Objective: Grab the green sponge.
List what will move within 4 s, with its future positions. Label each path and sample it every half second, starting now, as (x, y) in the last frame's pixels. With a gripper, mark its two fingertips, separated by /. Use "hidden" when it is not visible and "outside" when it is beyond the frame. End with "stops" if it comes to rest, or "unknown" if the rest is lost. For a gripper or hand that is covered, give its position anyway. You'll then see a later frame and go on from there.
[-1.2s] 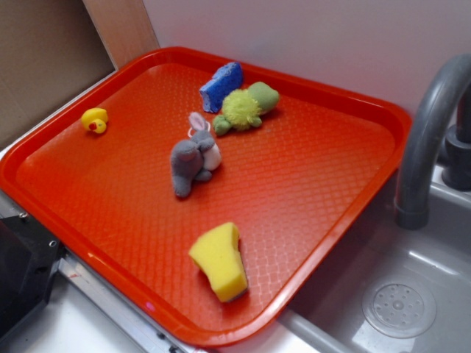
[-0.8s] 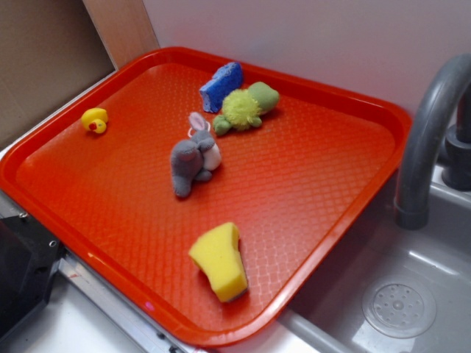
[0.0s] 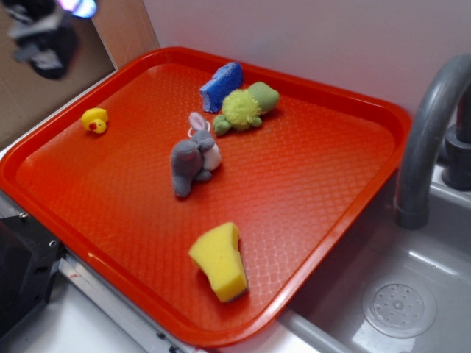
yellow sponge with green scouring pad: (220, 261) (220, 261) (220, 261) (220, 261) (223, 262) (229, 263) (220, 256) (190, 240) (163, 182)
black robot gripper: (56, 74)/(86, 16) (141, 144)/(202, 83) (163, 186)/(228, 143) (185, 228)/(253, 203) (203, 257)/(272, 243) (213, 264)/(276, 253) (207, 254)/(244, 248) (179, 235)/(205, 231) (152, 179)/(177, 170)

